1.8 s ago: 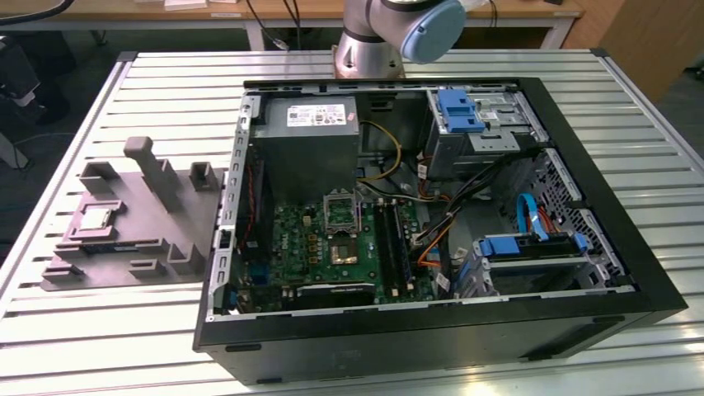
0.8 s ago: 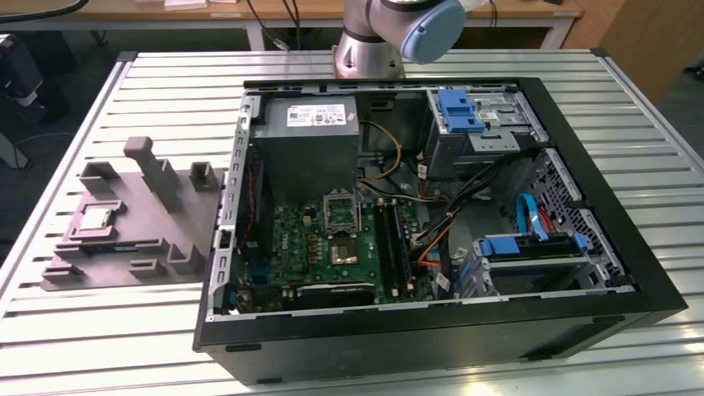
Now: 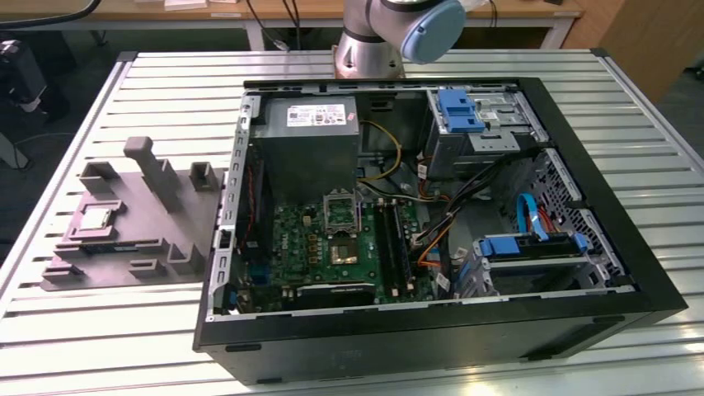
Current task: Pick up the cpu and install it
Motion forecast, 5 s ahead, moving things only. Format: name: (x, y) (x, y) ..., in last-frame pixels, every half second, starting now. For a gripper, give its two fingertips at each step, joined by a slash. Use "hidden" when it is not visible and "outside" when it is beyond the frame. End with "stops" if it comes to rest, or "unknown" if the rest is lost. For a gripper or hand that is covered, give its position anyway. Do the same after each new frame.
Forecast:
gripper: (42, 133)/outside (43, 134)/outside (44, 135)/outside (44, 136)/outside (44, 136)/outside (45, 137)/outside (50, 144)/(2, 151) (52, 149)/(5, 155) (54, 150)/(7, 156) (56, 151)/(10, 157) (59, 154)/(14, 159)

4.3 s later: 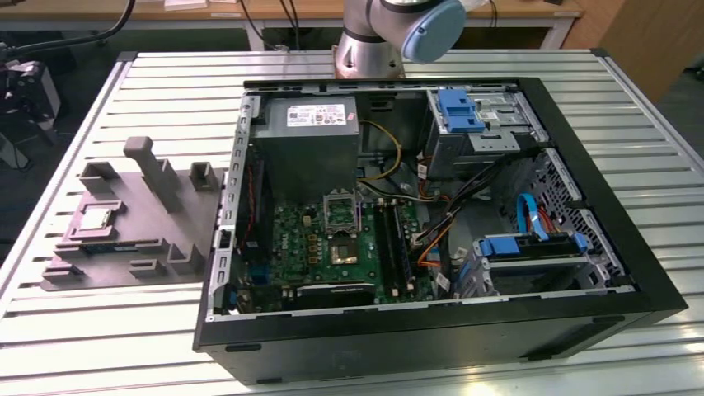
gripper: (55, 150)/(8, 157) (58, 152)/(12, 158) (62, 157)/(17, 162) (63, 158)/(18, 163) (63, 158)/(18, 163) (63, 158)/(18, 163) (65, 161)/(21, 164) (67, 164)/(24, 167) (71, 169)/(29, 172) (74, 174)/(32, 177) (77, 177)/(35, 180)

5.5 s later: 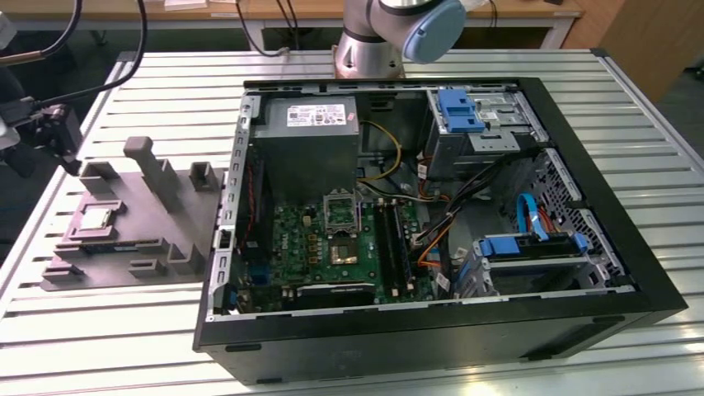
gripper: (78, 179)/(37, 182) (80, 181)/(39, 184) (87, 191)/(47, 194) (88, 192)/(48, 195) (88, 193)/(48, 197) (89, 194)/(49, 197) stops

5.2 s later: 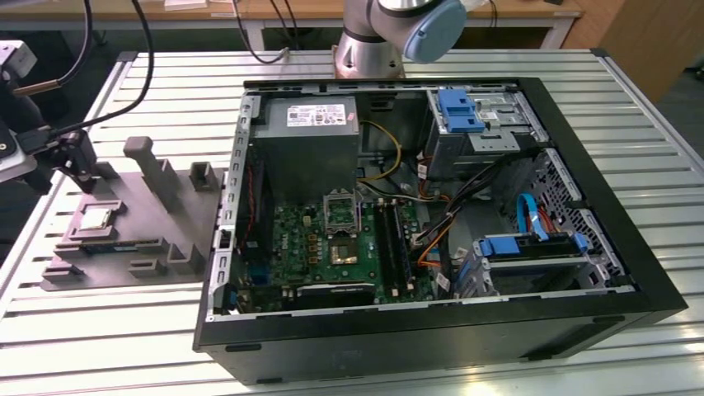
gripper: (93, 196)/(55, 199) (96, 200)/(58, 202) (98, 203)/(61, 205) (100, 207)/(63, 209) (101, 208)/(65, 210) (101, 208)/(65, 210) (102, 209)/(65, 211) (103, 211)/(67, 213) (106, 214)/(69, 215) stops

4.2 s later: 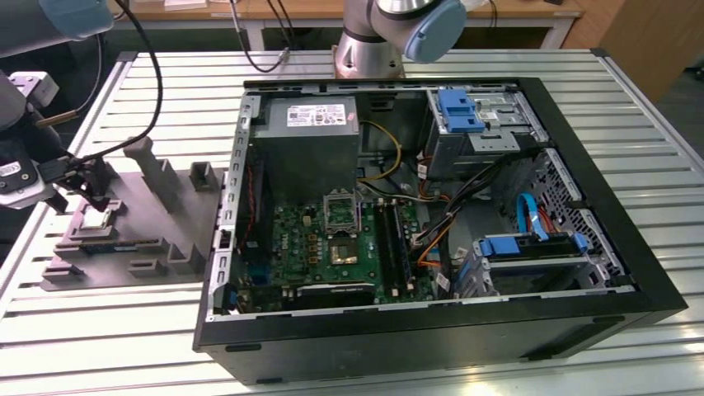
gripper: (107, 215)/(71, 216) (108, 217)/(73, 218) (109, 217)/(73, 219) (109, 218)/(73, 219) (110, 220)/(75, 222) (114, 222)/(79, 224) stops

